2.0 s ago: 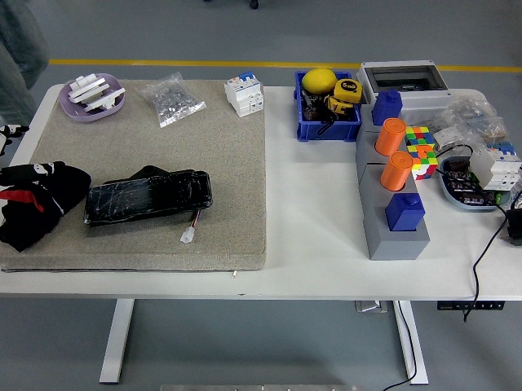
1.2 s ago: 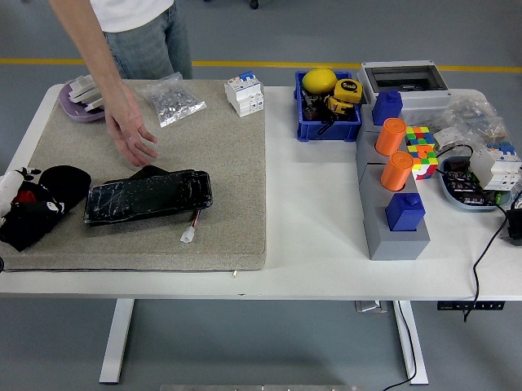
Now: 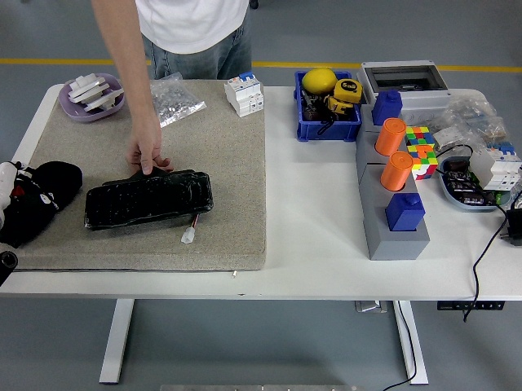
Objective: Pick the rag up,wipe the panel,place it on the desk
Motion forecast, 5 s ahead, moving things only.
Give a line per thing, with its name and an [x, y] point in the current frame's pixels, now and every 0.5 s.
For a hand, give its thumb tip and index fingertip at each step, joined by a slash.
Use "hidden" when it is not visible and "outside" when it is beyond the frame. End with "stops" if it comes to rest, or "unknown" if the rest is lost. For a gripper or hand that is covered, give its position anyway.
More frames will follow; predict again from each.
black rag with red trim: [34, 200] [33, 203] [31, 189] [54, 206] [86, 210] [131, 203] [165, 199] [178, 198] [151, 199] [117, 201] [89, 203]
left hand (white and black robot hand): [55, 205]/[33, 171] [53, 207]/[31, 173] [52, 194]/[29, 157] [73, 209]/[49, 171] [105, 214]/[83, 177] [145, 209]/[128, 168] [179, 205]/[167, 164] [193, 205]/[185, 164] [167, 207]/[155, 165] [133, 208]/[117, 167] [105, 208]/[86, 168]

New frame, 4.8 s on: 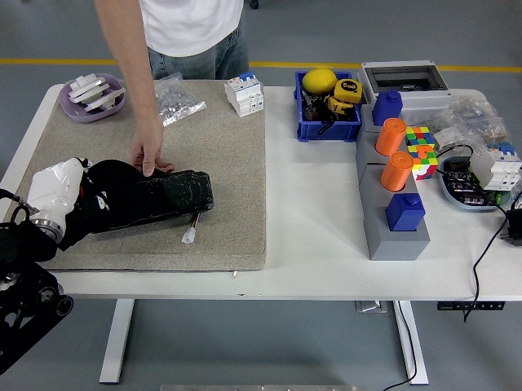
black rag with red trim: [94, 201] [82, 205] [118, 200] [161, 194] [183, 195] [164, 197] [125, 198] [99, 201] [111, 200] [155, 195] [194, 196]
left hand (white and black robot hand): [109, 207]/[91, 166] [98, 210]/[78, 170] [131, 206]/[115, 166] [175, 200]/[162, 160] [198, 203]/[188, 162] [177, 205]/[166, 164] [138, 205]/[122, 165] [111, 207]/[93, 167] [124, 207]/[107, 167] [169, 202]/[157, 162] [208, 204]/[199, 164]

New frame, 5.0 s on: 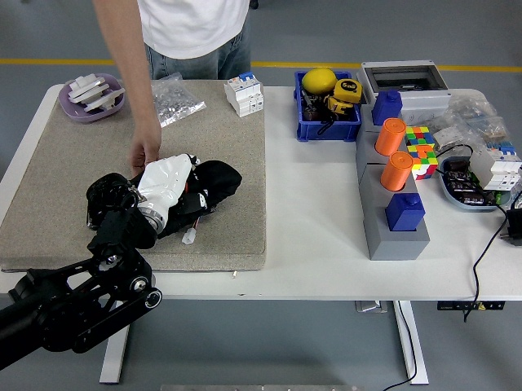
black rag with red trim: [194, 196] [181, 197] [140, 198] [101, 199] [65, 190] [50, 184] [46, 190] [46, 198] stops
left hand (white and black robot hand): [208, 204]/[199, 164] [196, 204]/[185, 164] [154, 204]/[138, 166] [115, 204]/[94, 167] [80, 195]/[56, 158] [66, 187]/[40, 154] [62, 191]/[39, 159] [63, 198]/[44, 167] [72, 196]/[51, 166] [74, 179]/[46, 145] [86, 155]/[52, 124]

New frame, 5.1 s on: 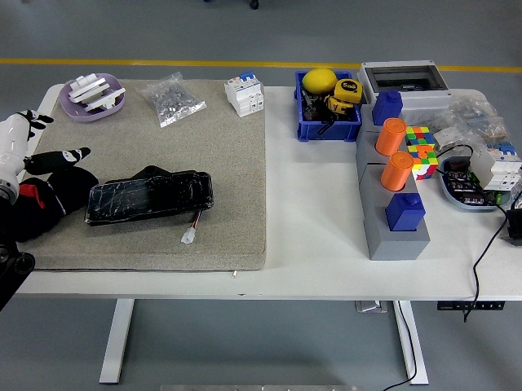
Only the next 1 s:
left hand (white and black robot hand): [90, 150]/[54, 121] [101, 140]/[64, 109] [107, 138]/[71, 107]

